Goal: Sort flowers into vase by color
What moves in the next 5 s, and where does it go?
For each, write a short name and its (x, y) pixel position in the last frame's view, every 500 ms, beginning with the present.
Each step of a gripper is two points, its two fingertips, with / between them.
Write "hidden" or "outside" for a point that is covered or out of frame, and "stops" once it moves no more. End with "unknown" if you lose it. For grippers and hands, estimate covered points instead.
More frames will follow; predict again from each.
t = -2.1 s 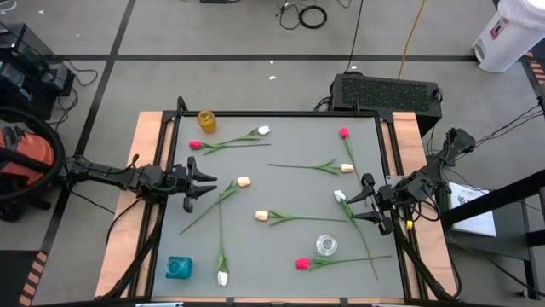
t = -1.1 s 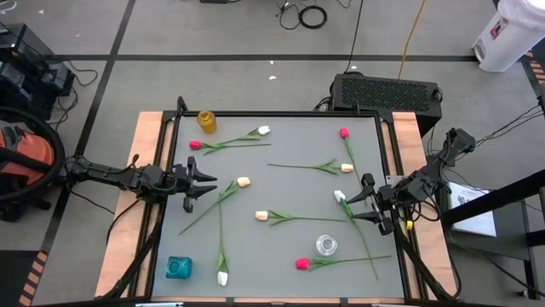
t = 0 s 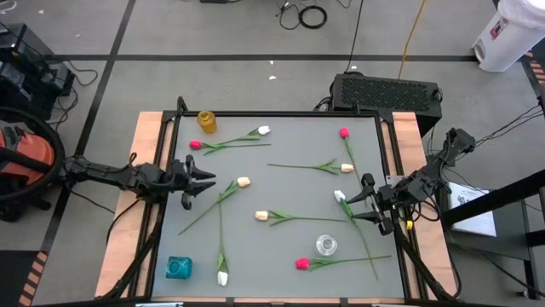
robot's left gripper: (216, 175)/(216, 182) (200, 144)/(204, 147) (207, 152)/(210, 155) (215, 163)/(217, 167) (215, 164)/(217, 168) (213, 159)/(215, 163) (209, 152)/(213, 156) stops
robot's right gripper: (352, 216)/(347, 204) (352, 216)/(347, 204) (352, 216)/(347, 204) (352, 216)/(347, 204) (352, 216)/(347, 204) (352, 215)/(348, 203) (355, 212)/(350, 200) (355, 195)/(351, 185) (352, 179)/(352, 171) (360, 158)/(363, 150) (369, 130)/(380, 122)

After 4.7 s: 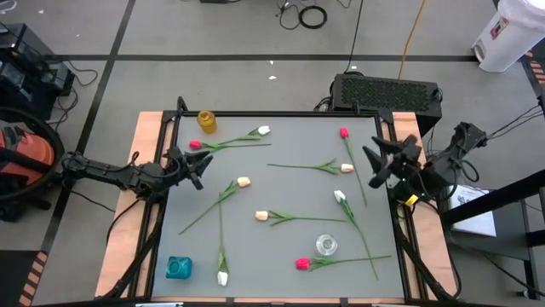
robot's right gripper: (363, 146)/(371, 138) (374, 121)/(386, 113) (400, 97)/(412, 92) (421, 81)/(433, 76) (377, 104)/(388, 98) (355, 107)/(364, 102) (376, 88)/(383, 84) (392, 79)/(400, 75) (378, 76)/(387, 74) (339, 91)/(347, 87) (349, 108)/(356, 104)

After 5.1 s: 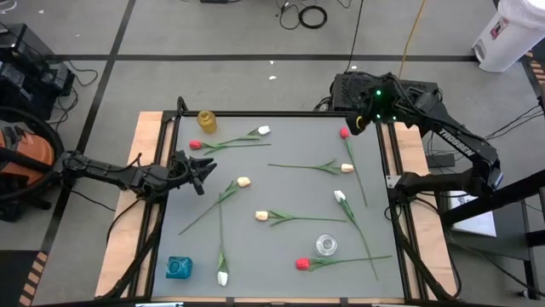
robot's right gripper: (353, 115)/(360, 110) (356, 129)/(362, 124) (348, 133)/(354, 128) (351, 144)/(357, 139) (350, 146)/(356, 142) (347, 147)/(353, 144) (348, 152)/(354, 149) (346, 153)/(352, 150) (348, 152)/(350, 151) (349, 151)/(349, 151) (343, 143)/(343, 143)

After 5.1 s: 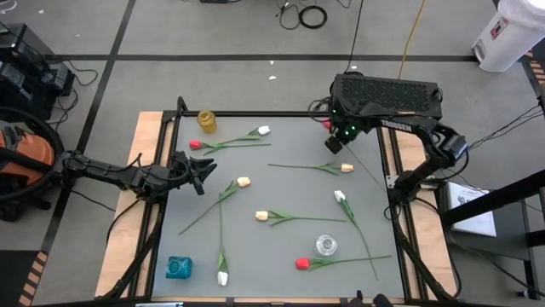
red tulip with green stem: (347, 148) (317, 136) (305, 144) (293, 152) (295, 158) (305, 163) (299, 166) (279, 168) (274, 171) stops
robot's left gripper: (214, 161)/(217, 165) (215, 163)/(218, 168) (216, 163)/(218, 168) (216, 161)/(218, 166) (216, 161)/(218, 166) (215, 158)/(217, 163) (219, 159)/(221, 166) (233, 157)/(235, 165) (259, 161)/(260, 170) (272, 163)/(273, 171) (275, 169)/(274, 178)
robot's right gripper: (340, 140)/(340, 140) (309, 130)/(309, 130) (274, 142)/(274, 142) (269, 155)/(269, 155) (320, 156)/(320, 156) (322, 167)/(322, 167) (296, 162)/(296, 162) (273, 170)/(273, 170) (271, 171)/(271, 171) stops

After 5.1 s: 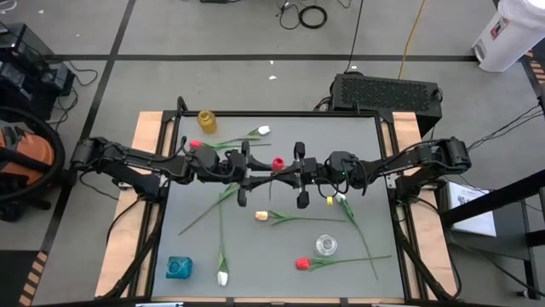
robot's right gripper: (271, 174)/(271, 174) (271, 176)/(271, 176) (271, 177)/(271, 177) (271, 179)/(271, 179) (271, 179)/(271, 179) (271, 180)/(271, 180) (271, 181)/(271, 181) (271, 180)/(271, 180) (271, 180)/(271, 180) (271, 181)/(271, 175) (271, 186)/(271, 178)

